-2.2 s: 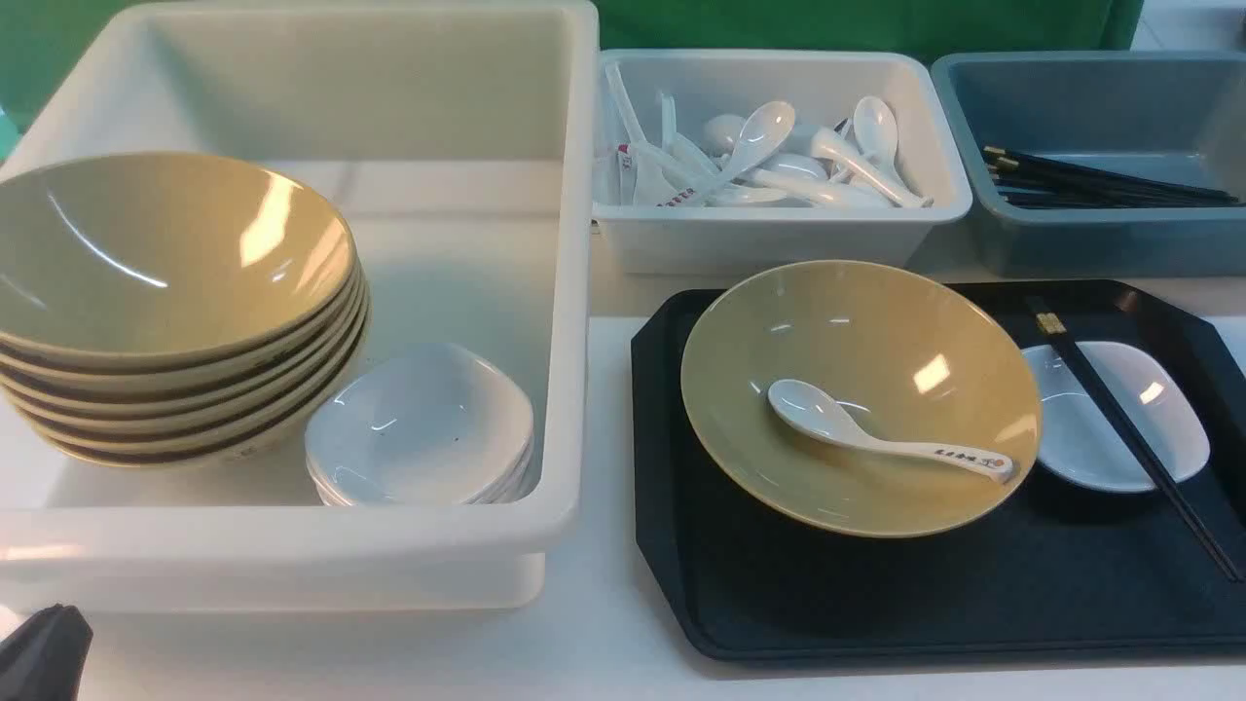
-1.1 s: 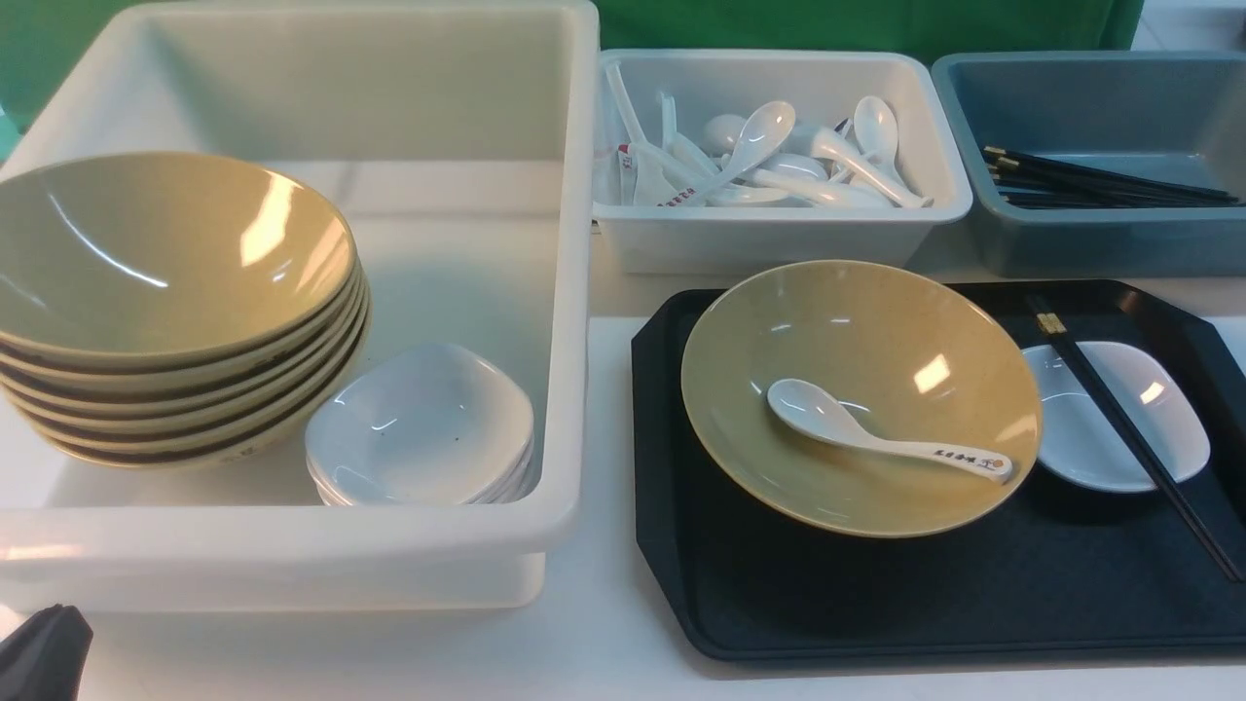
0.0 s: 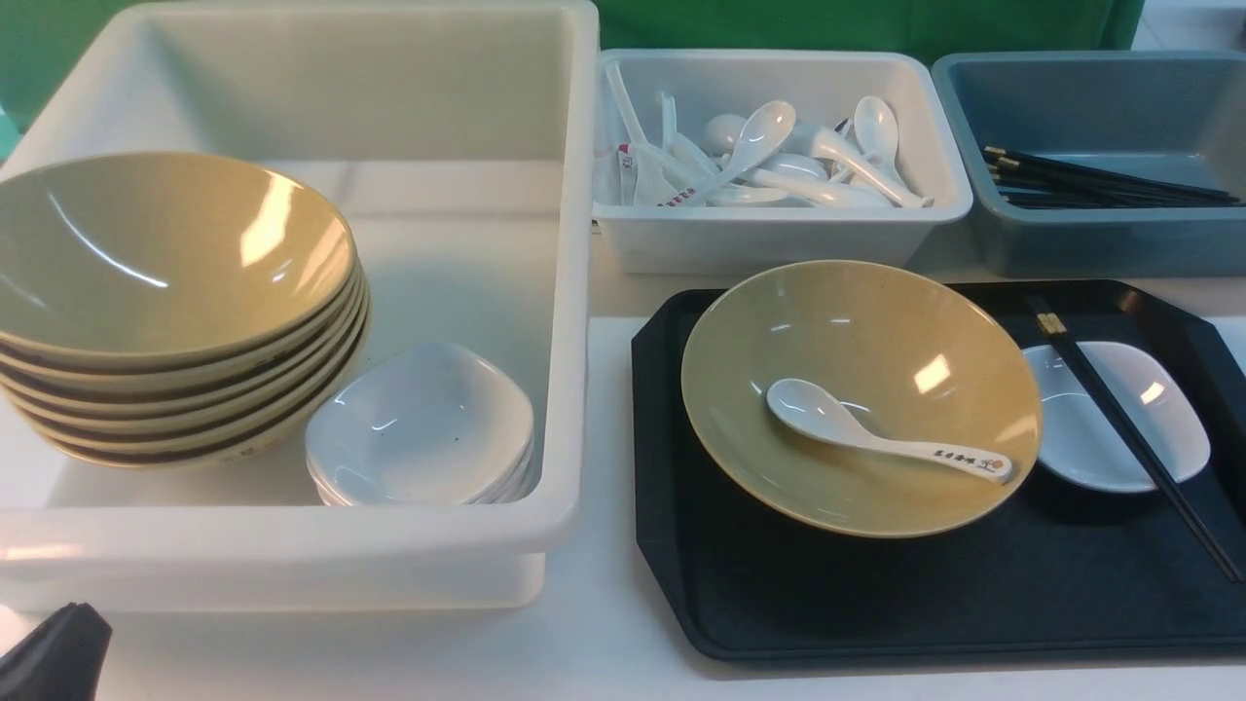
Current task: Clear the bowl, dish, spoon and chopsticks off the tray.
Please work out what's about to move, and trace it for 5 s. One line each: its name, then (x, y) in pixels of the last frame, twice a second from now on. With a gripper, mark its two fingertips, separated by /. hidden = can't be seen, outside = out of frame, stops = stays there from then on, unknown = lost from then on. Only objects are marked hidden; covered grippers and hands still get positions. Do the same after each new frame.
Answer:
black chopsticks: (1135, 436) (1135, 436) (1135, 436) (1135, 436) (1135, 436) (1136, 439) (1143, 429) (1164, 356) hidden hidden (1113, 92)
robot's left gripper: (83, 634)/(83, 633) (158, 606)/(158, 606) outside (148, 474)/(148, 475) (513, 386)/(513, 386) (587, 383)/(588, 383) (605, 355)/(605, 355) (606, 353)/(606, 353) (681, 257)/(681, 257) (714, 177)/(714, 178) (706, 206)/(707, 206)
robot's right gripper: outside outside outside outside (1234, 407)/outside (1099, 392)/(1174, 377) (1104, 414)/(1134, 407) (1156, 354)/(1178, 349) outside outside (1124, 66)/(1143, 57)

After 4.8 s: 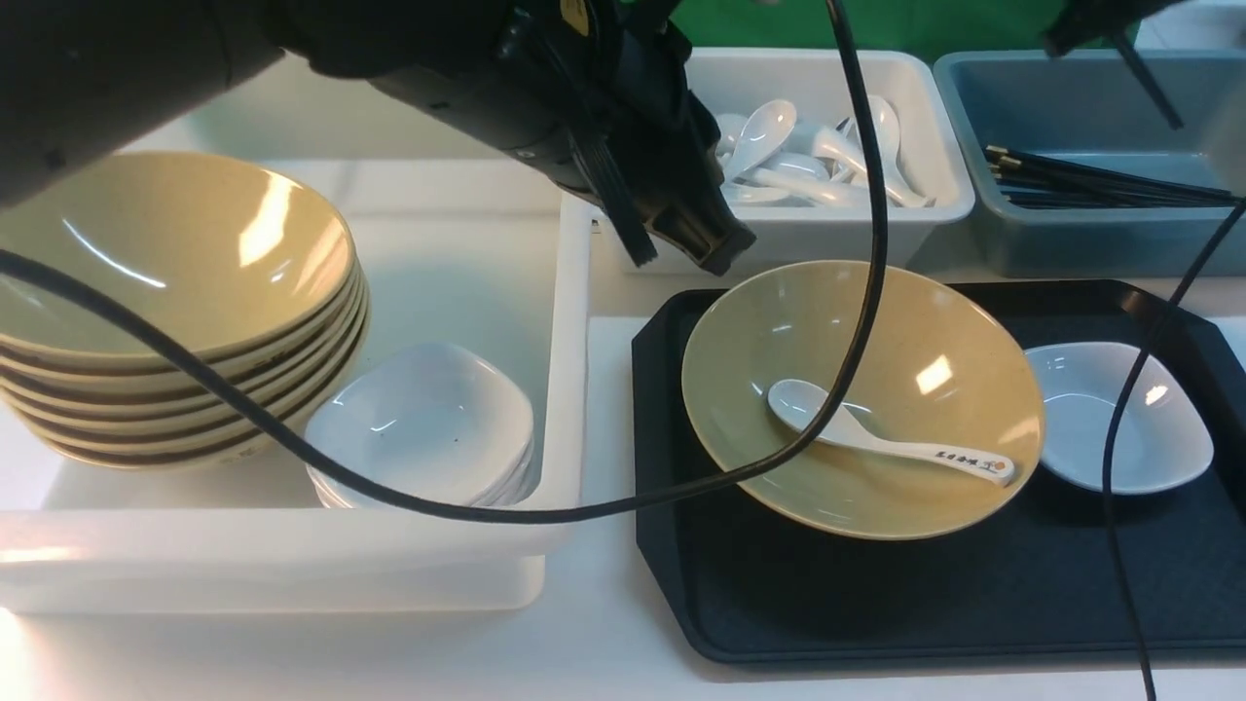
black chopsticks: (1118, 39) (1106, 171) stops
white soup spoon: (876, 432) (876, 432) (876, 432) (876, 432) (876, 432) (876, 432) (842, 275) (808, 118) (774, 86) (740, 139) (724, 164)
robot's left gripper: (702, 183)/(703, 184) (714, 221)/(714, 221) (548, 194)/(548, 194) (498, 164)/(498, 164) (441, 370)/(441, 370) (438, 389)/(438, 390) (440, 378)/(441, 378) (442, 349)/(443, 350) (469, 286)/(469, 287) (668, 237)/(673, 242) (713, 271)/(780, 325)
robot's right gripper: outside (1143, 124)/(1198, 104) outside (952, 223)/(978, 202) (904, 423)/(934, 390) (899, 440)/(940, 391) (907, 413)/(919, 400) (857, 56)/(876, 47) (835, 38)/(916, 18) outside outside

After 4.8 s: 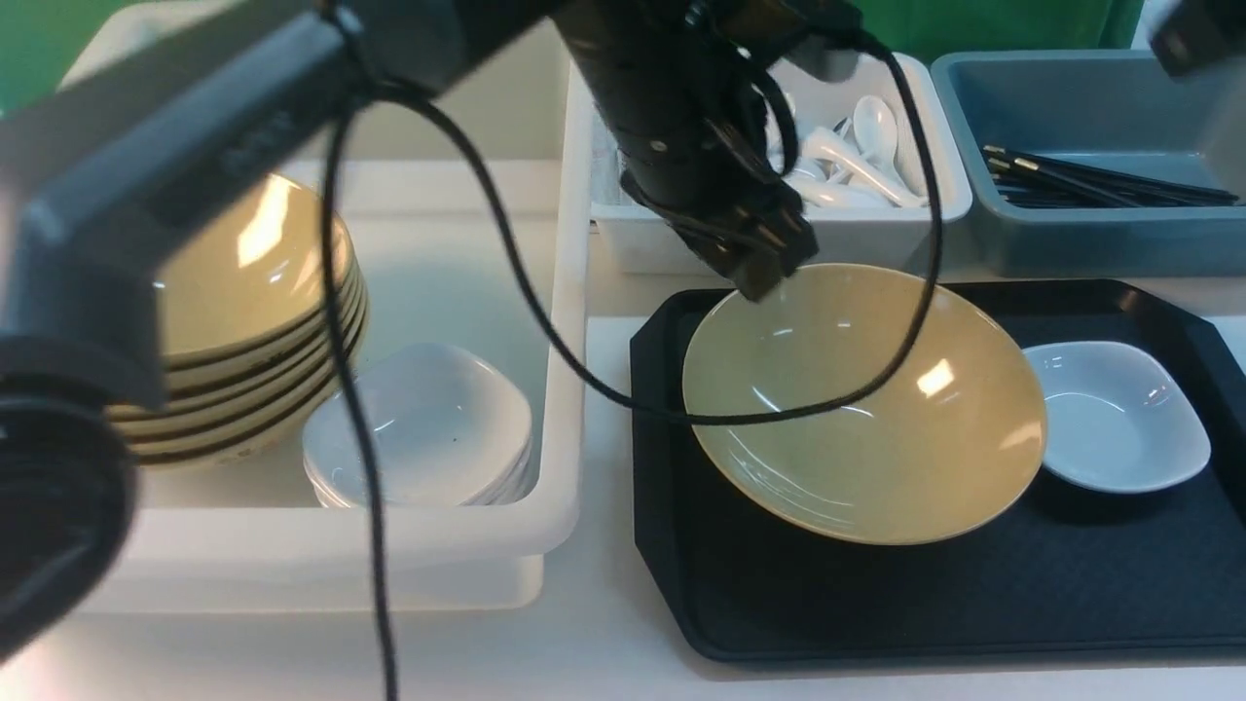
large tan bowl: (866, 403) (866, 403) (717, 319) (468, 180) (257, 86) (201, 176) (155, 247) stops
robot's left gripper: (726, 254)/(770, 290) (698, 294)/(764, 342) (768, 335)/(776, 339) (654, 84)/(656, 84) outside outside outside outside (679, 168)/(679, 168) (976, 283)/(977, 284) (966, 322)/(1020, 345)
robot's right gripper: (1228, 41)/outside outside outside outside outside outside outside outside outside outside outside

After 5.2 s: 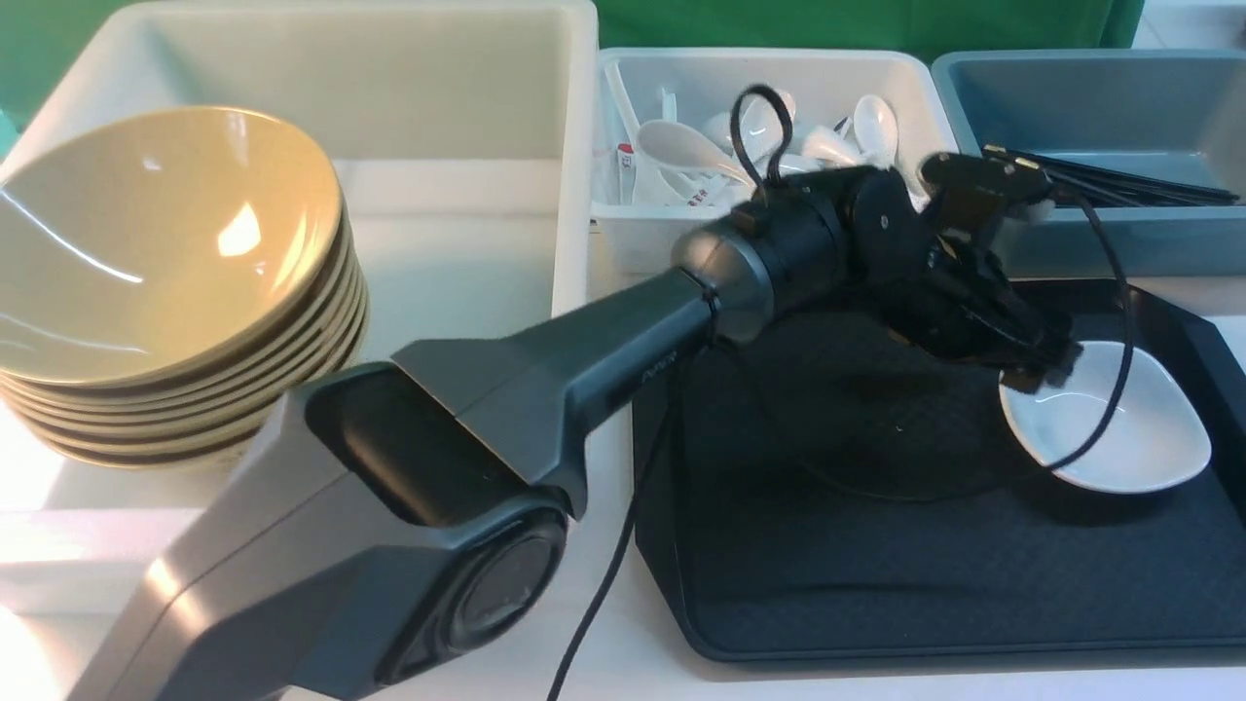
small white dish: (1106, 415) (1125, 428) (1026, 167) (465, 171) (391, 362) (392, 377) (393, 392) (396, 399) (403, 395) (404, 394) (392, 403)
robot's left gripper: (998, 347)/(1074, 374) (1052, 395)/(1078, 405) (978, 80)/(980, 81) (422, 92)/(424, 93) (349, 295)/(351, 296) (348, 308)/(373, 317) (264, 98)/(334, 122) (245, 433)/(245, 433) (291, 411)/(292, 411) (400, 397)/(401, 397) (361, 262)/(362, 263)
robot's right gripper: outside outside outside (977, 127)/(982, 121) (732, 156)/(735, 148) (738, 157)/(742, 148) (752, 169)/(757, 160) (758, 151)/(763, 142) (765, 165)/(770, 156) (770, 172)/(774, 163) (780, 172)/(784, 163)

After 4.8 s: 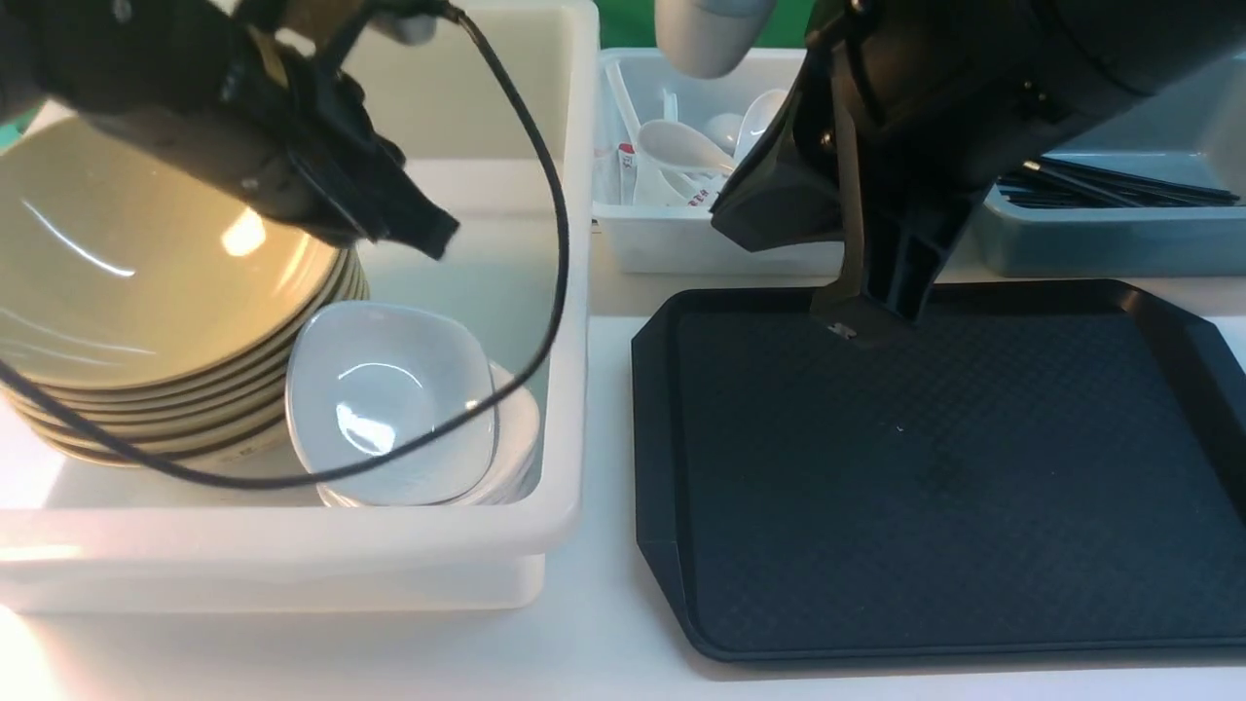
small white dish: (391, 403) (393, 403) (398, 401) (415, 397) (442, 391) (443, 420) (440, 440) stops
robot's left gripper: (395, 221)/(396, 222) (302, 351)/(303, 351) (277, 427)/(323, 435) (319, 420)/(353, 425) (365, 393)/(371, 394) (356, 395)/(386, 408) (226, 213)/(318, 253) outside outside stops
robot's right gripper: (774, 170)/(778, 161) (796, 180)/(800, 171) (792, 163)/(796, 154) (804, 183)/(808, 174) (805, 183)/(809, 174) (805, 183)/(809, 174) (806, 178)/(810, 169) (785, 115)/(790, 106) (1044, 102)/(1053, 91) (1141, 159)/(1150, 148) (1138, 155)/(1148, 144)

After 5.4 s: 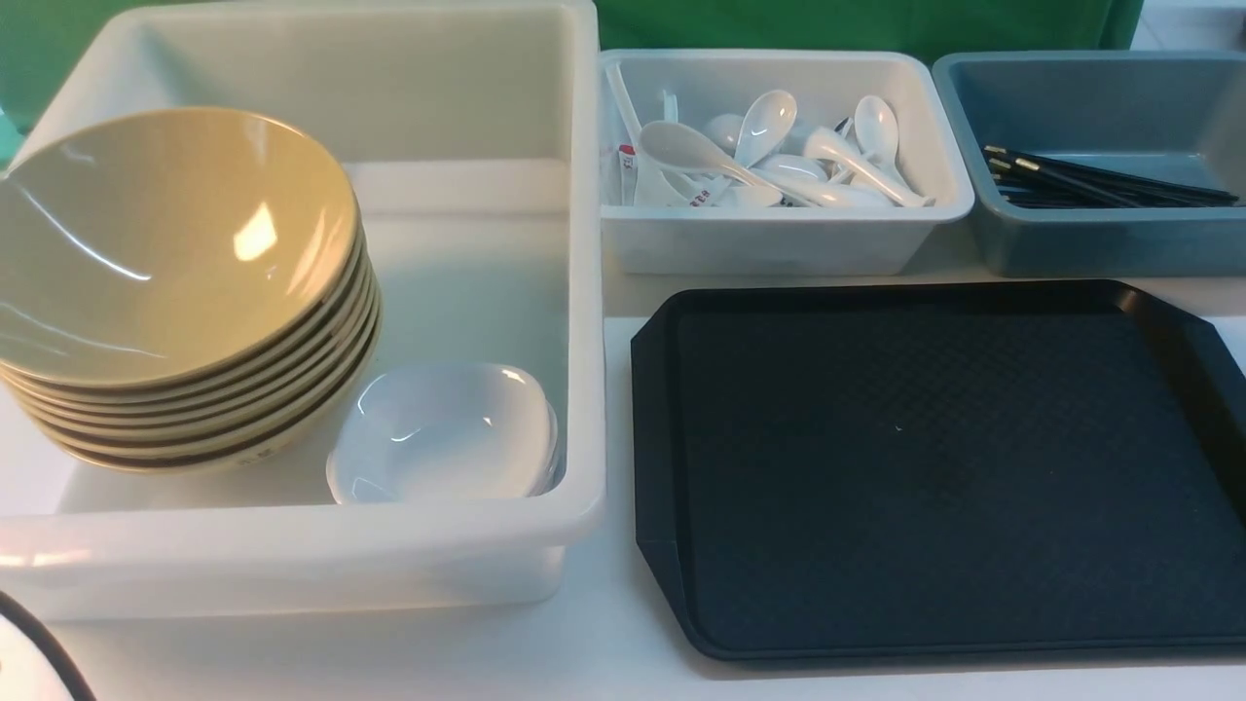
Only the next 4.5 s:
robot's left gripper: outside outside outside outside outside outside (14, 637)/(14, 637) (19, 636)/(19, 636) (48, 633)/(49, 633) (68, 632)/(69, 632)

